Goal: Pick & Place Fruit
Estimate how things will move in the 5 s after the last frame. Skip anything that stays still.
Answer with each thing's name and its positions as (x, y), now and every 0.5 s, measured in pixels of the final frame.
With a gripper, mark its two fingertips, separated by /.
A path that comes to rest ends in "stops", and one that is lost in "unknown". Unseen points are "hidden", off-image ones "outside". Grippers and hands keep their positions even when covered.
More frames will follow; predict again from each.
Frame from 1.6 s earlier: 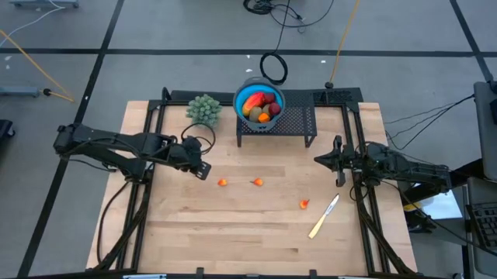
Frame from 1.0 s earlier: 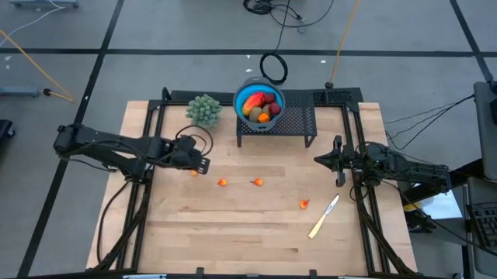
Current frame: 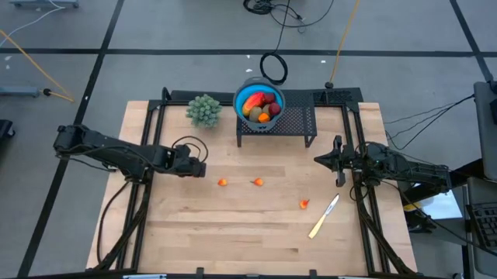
small orange-red cherry: hidden hidden hidden hidden hidden (230, 168) (245, 169) (224, 177) (233, 159) (245, 135) (247, 114)
robot's left gripper: (187, 169)/(201, 171) (187, 173)/(201, 174) (187, 173)/(201, 172) (189, 173)/(197, 172) (194, 172)/(199, 172) (231, 168)/(233, 172) (249, 169)/(248, 175) (229, 177)/(224, 183) (237, 159)/(234, 165) (251, 132)/(251, 134) (246, 107)/(248, 110)

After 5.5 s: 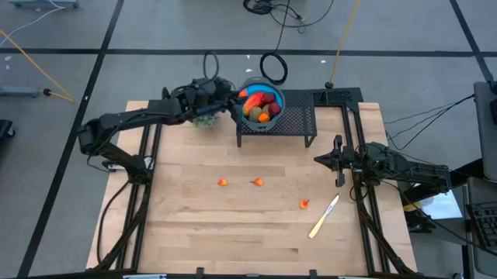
small orange-red cherry: (243, 94) (247, 97) (249, 99) (248, 101) (248, 106) (247, 112) stops
robot's left gripper: (244, 94)/(247, 97) (249, 100)/(252, 104) (249, 104)/(251, 107) (249, 104)/(252, 109) (248, 100)/(253, 107) (251, 111)/(254, 119) (257, 136)/(258, 138) (259, 146)/(259, 147) (244, 151)/(244, 152) (222, 151)/(222, 151) (209, 154)/(209, 154)
robot's right gripper: (315, 159)/(315, 159) (315, 157)/(315, 157) (314, 157)/(314, 157) (314, 157)/(314, 157) (314, 157)/(314, 157) (314, 157)/(314, 157) (315, 165)/(315, 165) (316, 169)/(316, 169) (310, 176)/(310, 176) (304, 182)/(304, 182) (302, 195)/(302, 195)

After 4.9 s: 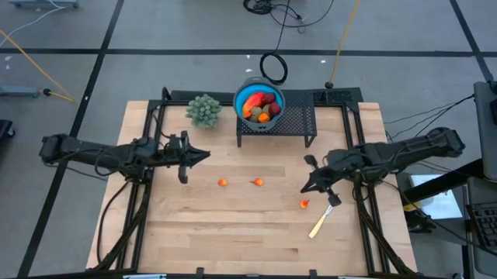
small orange-red cherry: (304, 204) (304, 204) (304, 204) (304, 204) (304, 205) hidden hidden hidden (291, 200) (291, 182) (290, 151)
robot's right gripper: (301, 192)/(301, 192) (302, 202)/(302, 201) (307, 204)/(304, 199) (308, 208)/(301, 198) (307, 210)/(300, 199) (307, 210)/(301, 200) (307, 208)/(302, 199) (303, 207)/(300, 203) (299, 206)/(297, 202) (281, 194)/(279, 190) (283, 157)/(281, 154)

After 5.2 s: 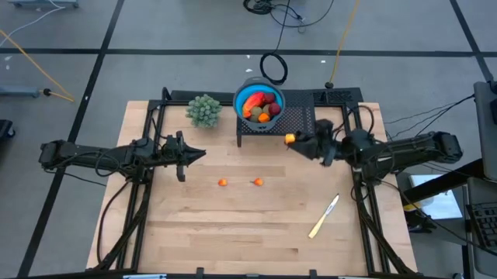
small orange-red cherry: (290, 139) (291, 138) (282, 141) (273, 128) (266, 111) (262, 101) (264, 101) (264, 103) stops
robot's right gripper: (289, 143)/(286, 142) (292, 139)/(289, 138) (281, 148)/(280, 144) (277, 125)/(279, 121) (268, 108)/(270, 104) (260, 103)/(262, 100) (264, 104)/(266, 100) (265, 107)/(267, 102) (265, 108)/(267, 102) (272, 109)/(272, 109) (289, 119)/(289, 119)

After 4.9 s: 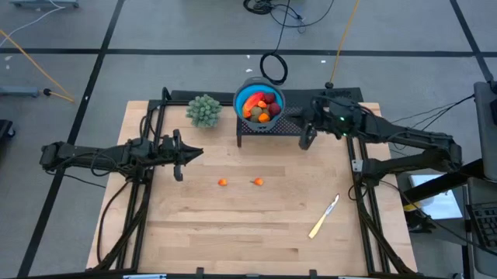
robot's left gripper: (203, 151)/(203, 152) (202, 148)/(202, 149) (206, 147)/(206, 148) (221, 156)/(221, 157) (231, 166)/(231, 167) (228, 179)/(228, 180) (227, 182)/(227, 183) (227, 181)/(228, 188) (223, 173)/(224, 187) stops
robot's right gripper: (285, 116)/(285, 116) (303, 137)/(303, 137) (312, 143)/(312, 143) (322, 144)/(322, 144) (327, 145)/(327, 145) stops

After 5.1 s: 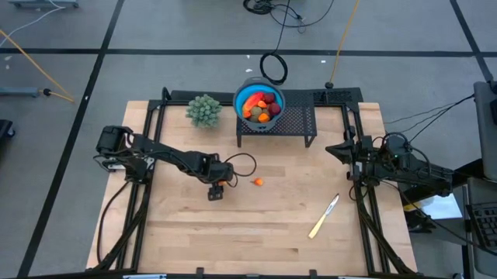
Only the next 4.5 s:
small orange-red cherry: (222, 182) (228, 180) (234, 177) (239, 174) (224, 172) (209, 171) (200, 167) (218, 157) (237, 146) (248, 140)
robot's left gripper: (221, 174)/(222, 188) (223, 177)/(223, 187) (223, 177)/(224, 183) (241, 174)/(241, 179) (249, 166)/(246, 172) (232, 163)/(227, 170) (200, 169)/(195, 177) (206, 153)/(201, 161) (240, 128)/(237, 131) (250, 141)/(251, 144)

